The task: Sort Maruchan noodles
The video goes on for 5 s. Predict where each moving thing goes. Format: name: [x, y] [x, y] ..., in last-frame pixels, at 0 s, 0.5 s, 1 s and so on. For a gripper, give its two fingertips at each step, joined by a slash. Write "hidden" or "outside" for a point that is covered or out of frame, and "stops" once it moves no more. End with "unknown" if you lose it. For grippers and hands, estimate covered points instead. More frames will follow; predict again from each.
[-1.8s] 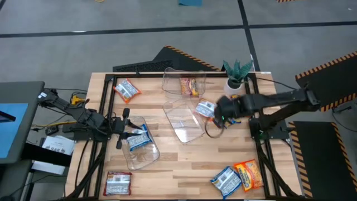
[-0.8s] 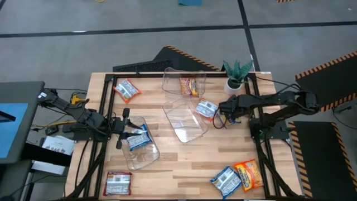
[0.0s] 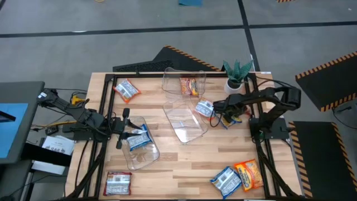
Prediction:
red and yellow noodle packet: [239, 106] [238, 105] [215, 92] [178, 77] [178, 81] [177, 84] stops
robot's left gripper: [142, 130]/[141, 134] [142, 130]/[141, 134] [142, 130]/[141, 134] [142, 129]/[141, 134] [142, 130]/[141, 134] [142, 130]/[141, 134] [142, 132]/[140, 137] [134, 163]/[131, 167] [127, 185]/[123, 191] [124, 176]/[121, 183] [121, 170]/[119, 177]
robot's right gripper: [240, 112]/[242, 110] [239, 108]/[239, 108] [217, 97]/[217, 97] [183, 81]/[183, 81] [182, 82]/[184, 81] [196, 93]/[199, 90] [219, 132]/[221, 129] [214, 139]/[217, 136] stops

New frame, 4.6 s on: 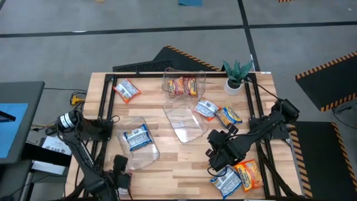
red and white noodle packet: [118, 184] [118, 184] [118, 184] [118, 184] [118, 184] [118, 184] [118, 184] [119, 183] [119, 183] [117, 180] [130, 167]
robot's left gripper: [124, 170]/[122, 177] [121, 170]/[118, 177] [122, 170]/[120, 177] [122, 172]/[120, 179] [123, 173]/[121, 180] [120, 169]/[118, 176] [118, 170]/[119, 178] [118, 173]/[118, 179] [118, 174]/[118, 174] [111, 181]/[111, 181] [121, 170]/[121, 170]

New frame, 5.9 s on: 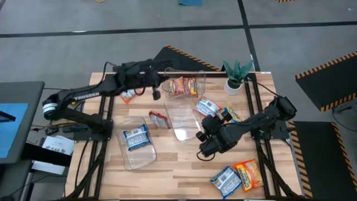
red and white noodle packet: [160, 119] [158, 120] [157, 120] [157, 120] [157, 121] [157, 121] [153, 108] [171, 80] [176, 75] [176, 79] [175, 83]
robot's left gripper: [170, 78]/[170, 78] [157, 105]/[157, 106] [158, 108]/[156, 115] [162, 104]/[159, 111] [158, 110]/[154, 116] [157, 113]/[156, 116] [153, 103]/[153, 103] [164, 72]/[164, 72] [171, 71]/[171, 71] [170, 69]/[172, 74] [156, 97]/[155, 105]

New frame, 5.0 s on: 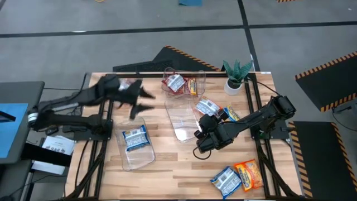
blue and yellow noodle packet: [229, 117] [229, 117] [229, 117] [229, 117] [229, 117] [229, 116] [233, 114] [220, 105] [159, 126] [138, 150] [137, 157]
robot's left gripper: [156, 97]/[155, 105] [140, 115]/[138, 124] stops
robot's right gripper: [203, 117]/[206, 114] [200, 116]/[203, 114] [216, 106]/[220, 104] [227, 117]/[230, 116] [218, 122]/[226, 118] [223, 123]/[230, 118] [233, 119]/[234, 119] [222, 112]/[222, 112] [162, 134]/[162, 134] [144, 152]/[144, 152] [143, 154]/[143, 149]

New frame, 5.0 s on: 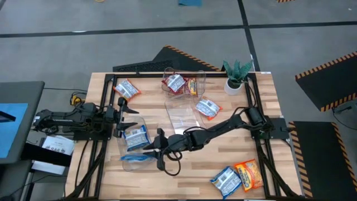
blue and white noodle packet: [226, 182] [226, 182] [226, 182] [226, 182] [226, 182] [226, 182] [227, 183] [226, 184] [216, 168] [188, 156] [156, 146]
robot's right gripper: [143, 154]/[143, 149] [165, 146]/[167, 136] [207, 131]/[212, 126] [210, 138]/[213, 133] [224, 159]/[227, 156] [226, 169]/[231, 167] [226, 172]/[230, 170] [228, 170]/[228, 170] [215, 158]/[215, 158] [197, 142]/[197, 142] [161, 137]/[161, 137]

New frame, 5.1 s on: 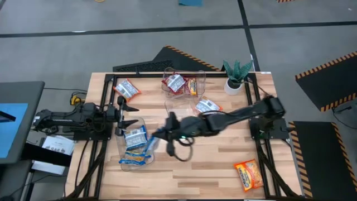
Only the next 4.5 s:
blue and white noodle packet: [150, 145] [138, 143] [136, 140] stops
robot's left gripper: [139, 111]/[138, 120] [137, 110]/[137, 119] [138, 111]/[137, 120] [138, 111]/[138, 120] [138, 111]/[138, 120] [136, 93]/[141, 99] [134, 91]/[138, 95] [135, 90]/[139, 94] [130, 90]/[134, 94] [133, 92]/[133, 92]
robot's right gripper: [153, 136]/[153, 136] [136, 140]/[137, 138] [153, 135]/[155, 128] [205, 121]/[208, 115] [204, 113]/[208, 109] stops

